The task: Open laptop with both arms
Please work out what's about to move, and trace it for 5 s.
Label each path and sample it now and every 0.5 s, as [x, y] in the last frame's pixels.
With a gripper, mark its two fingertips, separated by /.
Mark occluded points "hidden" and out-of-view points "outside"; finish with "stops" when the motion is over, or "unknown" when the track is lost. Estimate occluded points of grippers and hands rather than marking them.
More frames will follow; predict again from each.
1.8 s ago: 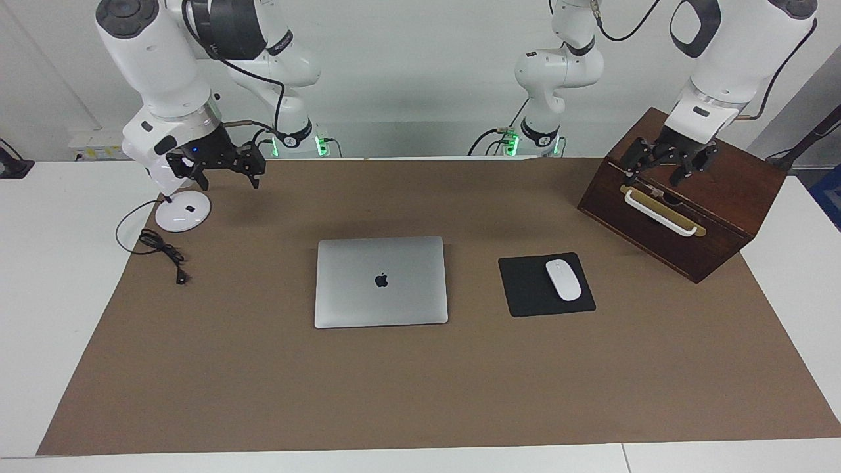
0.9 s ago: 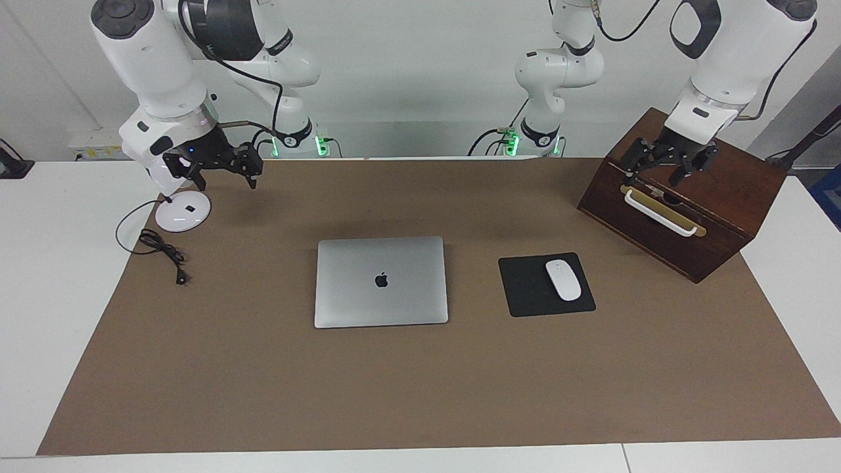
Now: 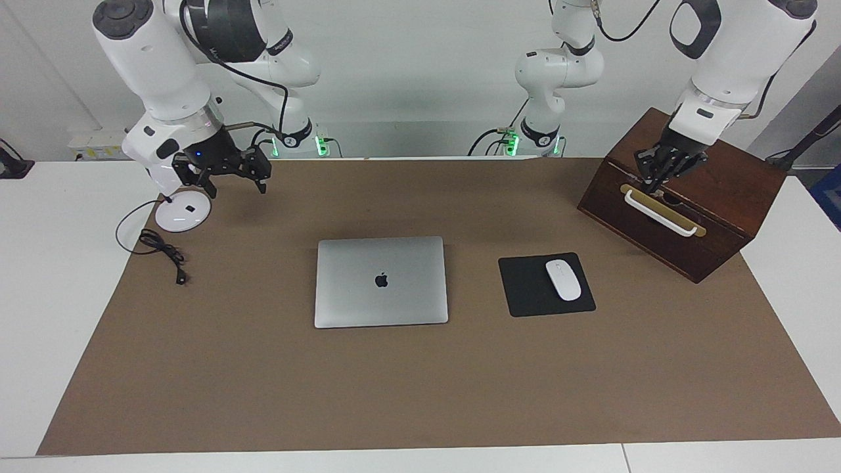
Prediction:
robot's left gripper: [644, 191]/[652, 191] [652, 203]/[652, 203] [642, 216]/[643, 216] [587, 235]/[587, 235] [536, 246]/[536, 246] [495, 239]/[496, 239] [464, 223]/[464, 223] [448, 213]/[448, 213] [444, 223]/[445, 223] [437, 235]/[437, 235] [437, 243]/[437, 243]
robot's right gripper: [215, 194]/[261, 191] [217, 199]/[263, 193] [234, 205]/[279, 192] [252, 221]/[293, 203] [280, 222]/[316, 204] [302, 231]/[332, 212] [322, 232]/[347, 212] [326, 237]/[350, 218] [328, 241]/[352, 222] [340, 247]/[363, 228] [344, 247]/[366, 228]

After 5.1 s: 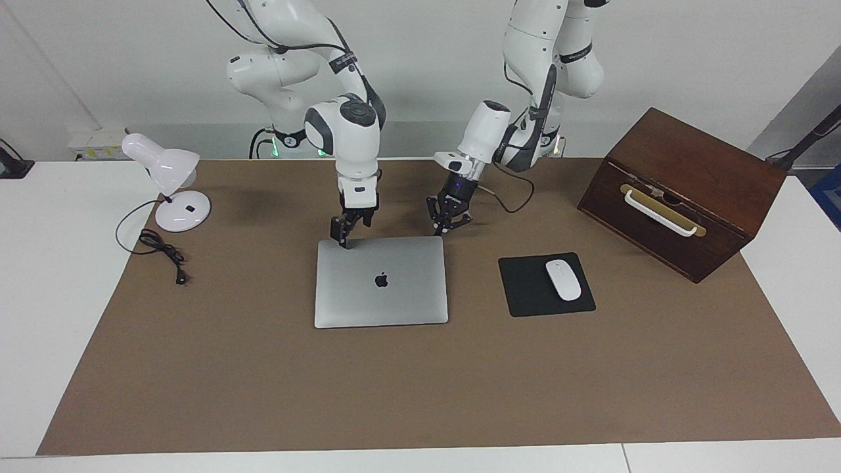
robot's right gripper: [344, 247]/[367, 228] [347, 251]/[369, 231] [346, 251]/[369, 232] [348, 254]/[370, 235] [346, 259]/[368, 240] [347, 262]/[369, 243] [345, 262]/[368, 243] [322, 274]/[349, 255] [314, 278]/[344, 258] [284, 295]/[319, 275] [270, 310]/[308, 289]

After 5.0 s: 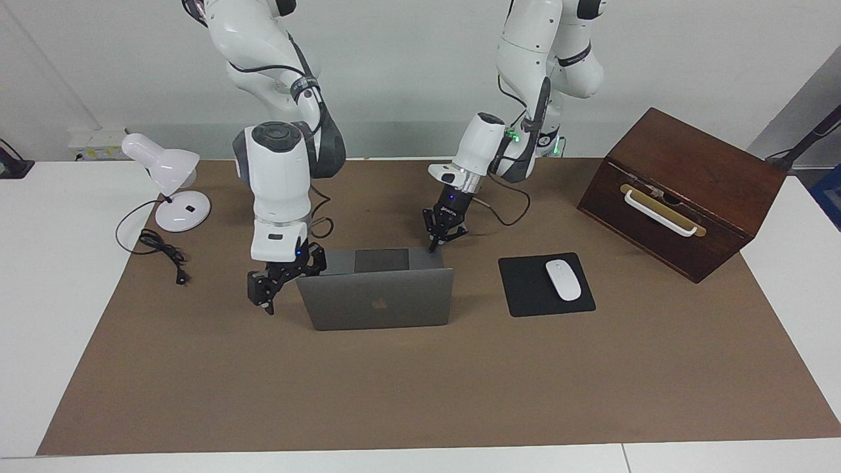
robot's left gripper: [432, 252]/[432, 253] [432, 252]/[432, 253] [432, 252]/[432, 253] [432, 252]/[432, 253] [436, 255]/[436, 255] [446, 251]/[446, 251] [463, 239]/[464, 239] [499, 220]/[499, 220] [537, 201]/[537, 201] [578, 187]/[578, 187] [620, 174]/[621, 175]
robot's right gripper: [270, 310]/[308, 290] [263, 323]/[304, 302] [266, 324]/[307, 302] [262, 303]/[305, 282] [249, 262]/[295, 245] [241, 225]/[289, 213] [223, 177]/[271, 170] [226, 164]/[271, 157] [217, 179]/[262, 173] [225, 180]/[270, 173] [223, 184]/[269, 177]

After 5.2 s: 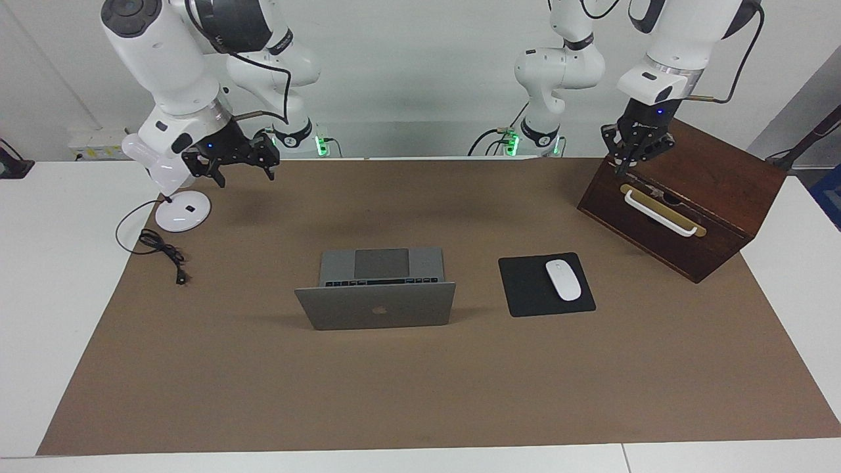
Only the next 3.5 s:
robot's left gripper: [626, 172]/[628, 172] [626, 162]/[664, 165] [626, 156]/[671, 159] [640, 152]/[685, 154] [644, 173]/[688, 175] [642, 173]/[686, 173] [649, 172]/[692, 171] [649, 172]/[692, 170]
robot's right gripper: [225, 185]/[270, 179] [217, 186]/[263, 180] [214, 185]/[260, 180] [202, 176]/[249, 171] stops

